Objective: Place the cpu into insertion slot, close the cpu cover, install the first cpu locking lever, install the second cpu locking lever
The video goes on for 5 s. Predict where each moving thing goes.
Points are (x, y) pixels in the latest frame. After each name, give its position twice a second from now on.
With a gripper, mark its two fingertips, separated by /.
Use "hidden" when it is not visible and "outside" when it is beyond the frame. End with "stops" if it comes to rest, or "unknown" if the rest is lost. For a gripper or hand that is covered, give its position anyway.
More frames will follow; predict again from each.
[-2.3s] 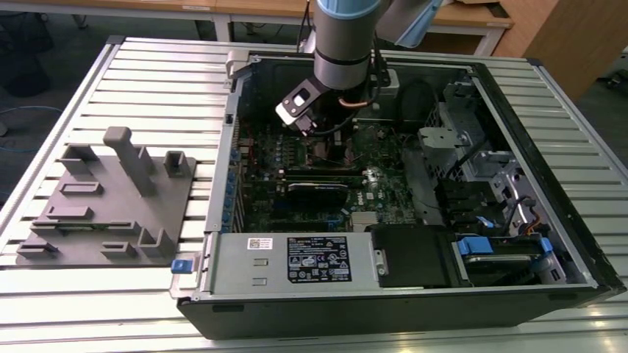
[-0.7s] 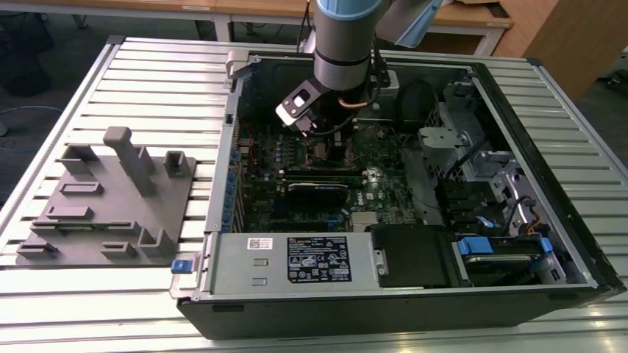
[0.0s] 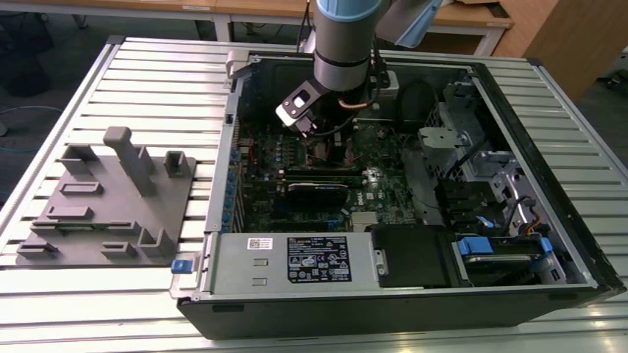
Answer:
gripper: (332, 170)/(329, 150) (332, 170)/(329, 149) (332, 166)/(330, 146) (333, 162)/(331, 141) (333, 162)/(331, 141) (333, 160)/(331, 144) (332, 156)/(331, 149) stops

